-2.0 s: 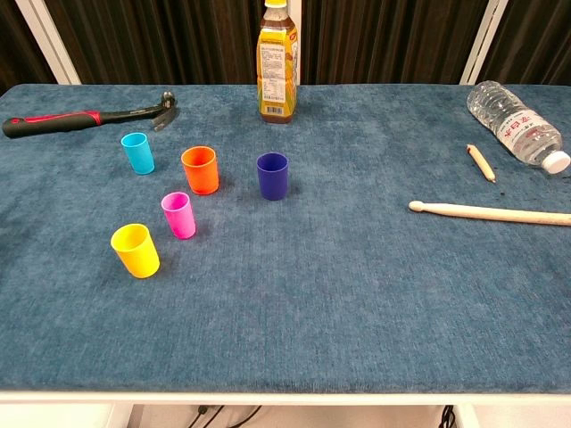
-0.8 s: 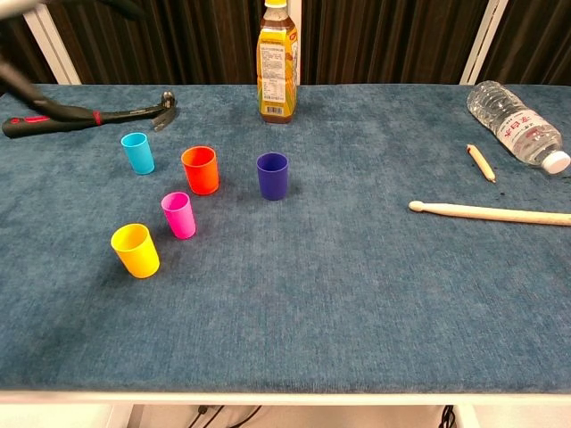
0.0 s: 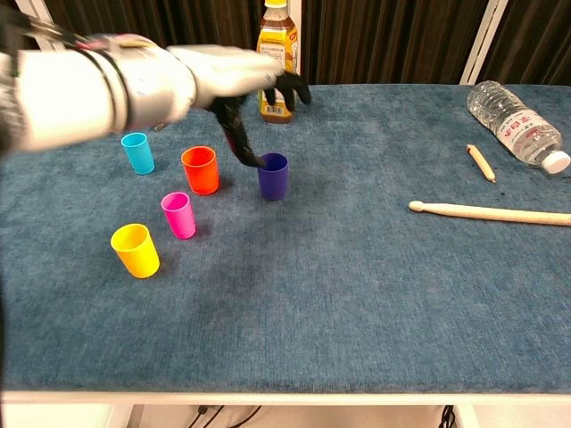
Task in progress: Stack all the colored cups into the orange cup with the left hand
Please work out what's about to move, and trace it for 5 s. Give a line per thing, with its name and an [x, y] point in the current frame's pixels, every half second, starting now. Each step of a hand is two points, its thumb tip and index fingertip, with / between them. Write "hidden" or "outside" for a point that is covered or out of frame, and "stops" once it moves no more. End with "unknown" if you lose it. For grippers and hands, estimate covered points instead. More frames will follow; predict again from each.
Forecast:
dark blue cup: [273, 176] [273, 176] [273, 175] [277, 158] [203, 134] [193, 134] [197, 143] [199, 167] stops
white and black robot hand: [265, 165]/[308, 103] [260, 188]/[296, 145] [270, 185]/[290, 166] [277, 170]/[295, 148] [203, 146]/[220, 124] [194, 146]/[211, 124] [199, 147]/[216, 125] [197, 140]/[227, 108] [110, 187]/[150, 145] [78, 245]/[125, 192] [98, 281]/[145, 226]

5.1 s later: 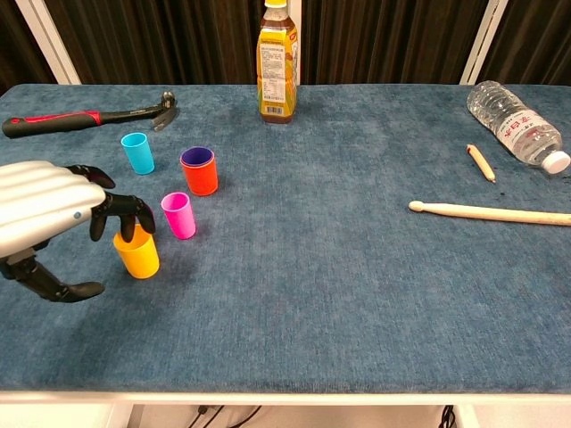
yellow cup: [136, 251] [136, 251] [136, 251] [135, 251] [134, 253] [142, 219] [155, 153] [186, 140] [192, 147] [198, 167] [198, 167]
white and black robot hand: [103, 287]/[151, 232] [112, 275]/[150, 227] [117, 254]/[153, 208] [119, 265]/[154, 221] [130, 270]/[153, 236] [144, 235]/[159, 205] [158, 166]/[169, 138] [191, 150]/[198, 125] [193, 151]/[203, 123] [174, 142]/[199, 98] [128, 139]/[149, 98]

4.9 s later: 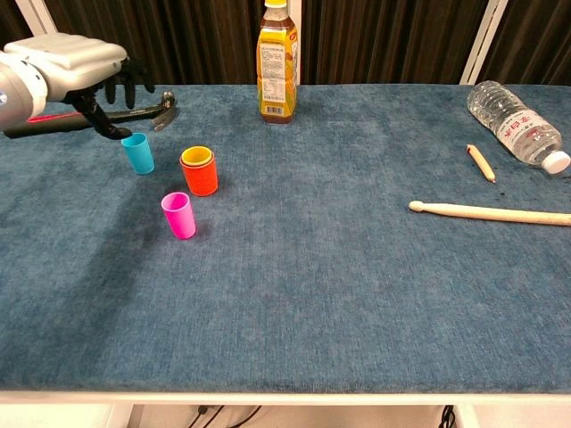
light blue cup: [138, 153] [138, 153] [138, 153] [146, 149] [182, 134] [191, 135] [191, 150] [198, 166] stops
white and black robot hand: [131, 134]/[152, 92] [122, 157]/[142, 122] [140, 160]/[149, 140] [156, 157]/[159, 139] [193, 142]/[195, 122] [201, 144]/[203, 125] [197, 150]/[207, 124] [192, 143]/[222, 94] [129, 206]/[165, 160] [153, 227]/[186, 184] [169, 234]/[191, 205]

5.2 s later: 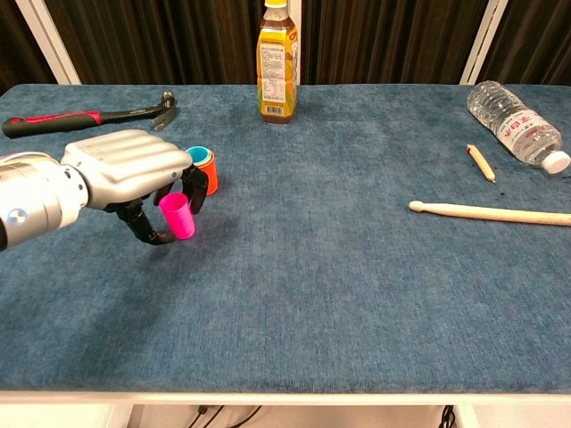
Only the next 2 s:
pink cup: [178, 216] [177, 209] [171, 139] [185, 136] [191, 140]
white and black robot hand: [175, 236]/[194, 213] [181, 226]/[192, 205] [179, 159]/[188, 137] [191, 152]/[198, 132] [195, 156]/[210, 134]

